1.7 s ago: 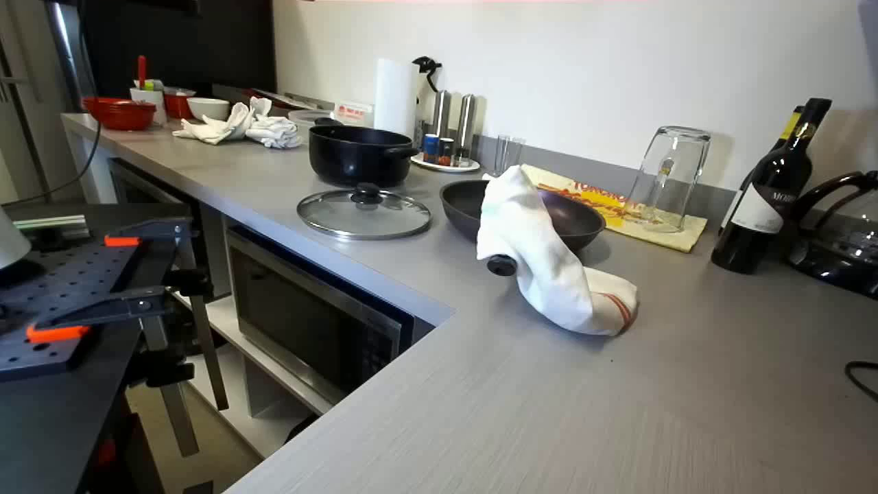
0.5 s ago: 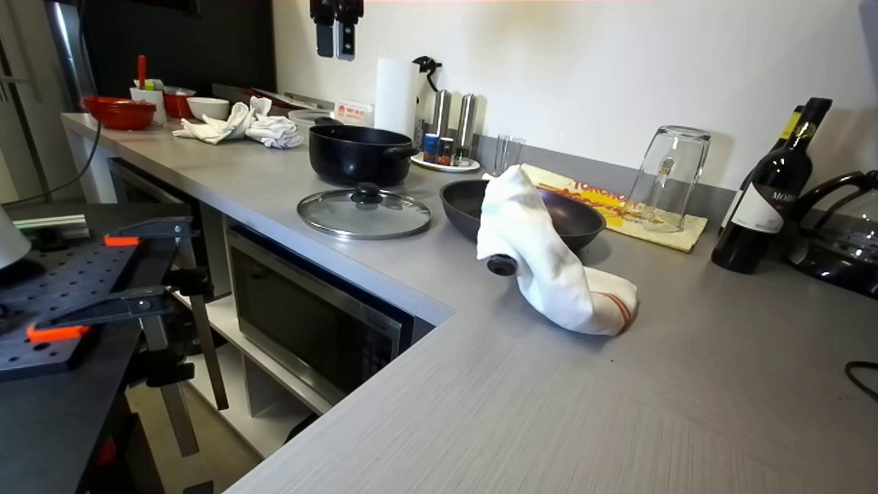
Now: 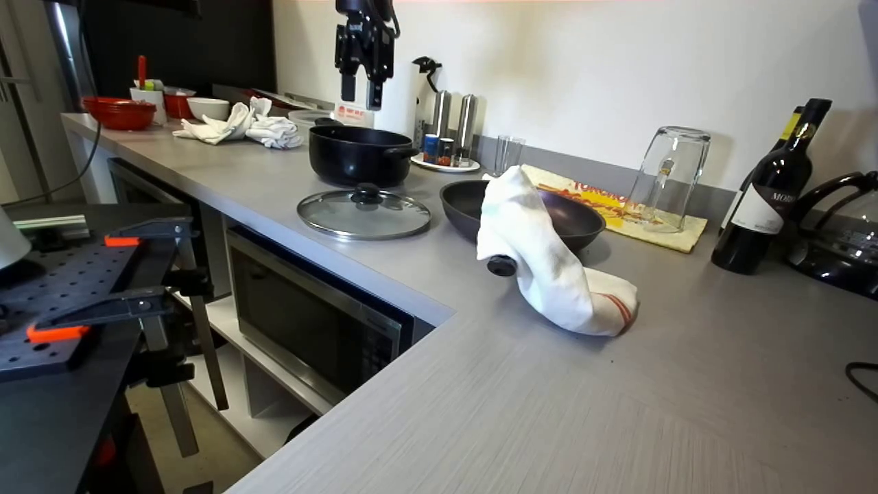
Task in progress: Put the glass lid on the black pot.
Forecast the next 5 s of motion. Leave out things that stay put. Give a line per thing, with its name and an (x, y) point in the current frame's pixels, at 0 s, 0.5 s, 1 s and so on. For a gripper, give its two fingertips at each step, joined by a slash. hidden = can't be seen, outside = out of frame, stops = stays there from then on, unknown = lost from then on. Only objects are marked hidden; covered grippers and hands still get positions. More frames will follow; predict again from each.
glass lid with black knob: (364, 211) (364, 211) (364, 211) (364, 211) (364, 211) (361, 207) (358, 200) (354, 194) (351, 171) (354, 142) (360, 117)
gripper: (373, 110)/(349, 102) (395, 150)/(369, 138) (393, 185)/(367, 170) (382, 191)/(357, 176) (379, 198)/(355, 181) (372, 201)/(358, 192) (372, 200)/(358, 191) (364, 184)/(350, 175) (361, 159)/(346, 152) (364, 126)/(348, 122) (371, 103)/(353, 102)

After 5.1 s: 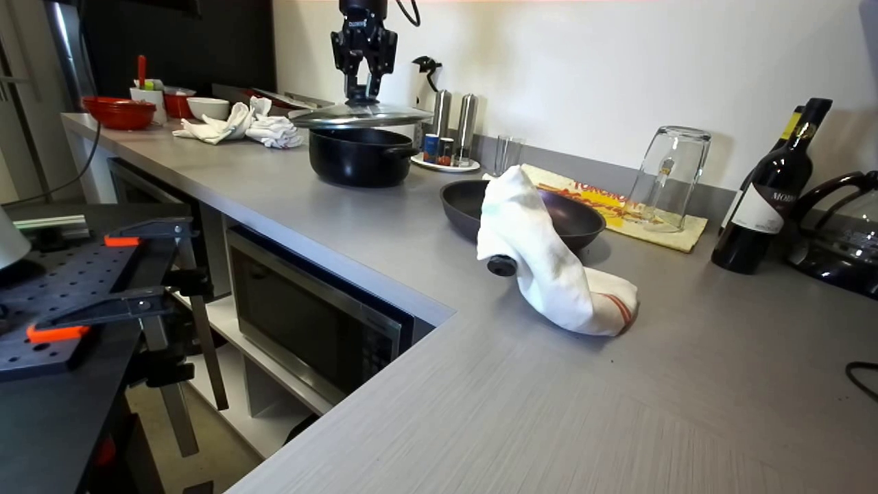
gripper: (372, 102)/(354, 100) (377, 103)/(358, 102) (377, 106)/(358, 105) (379, 102)/(360, 101) (378, 110)/(359, 108) (375, 114)/(357, 112) (374, 118)/(356, 116) stops

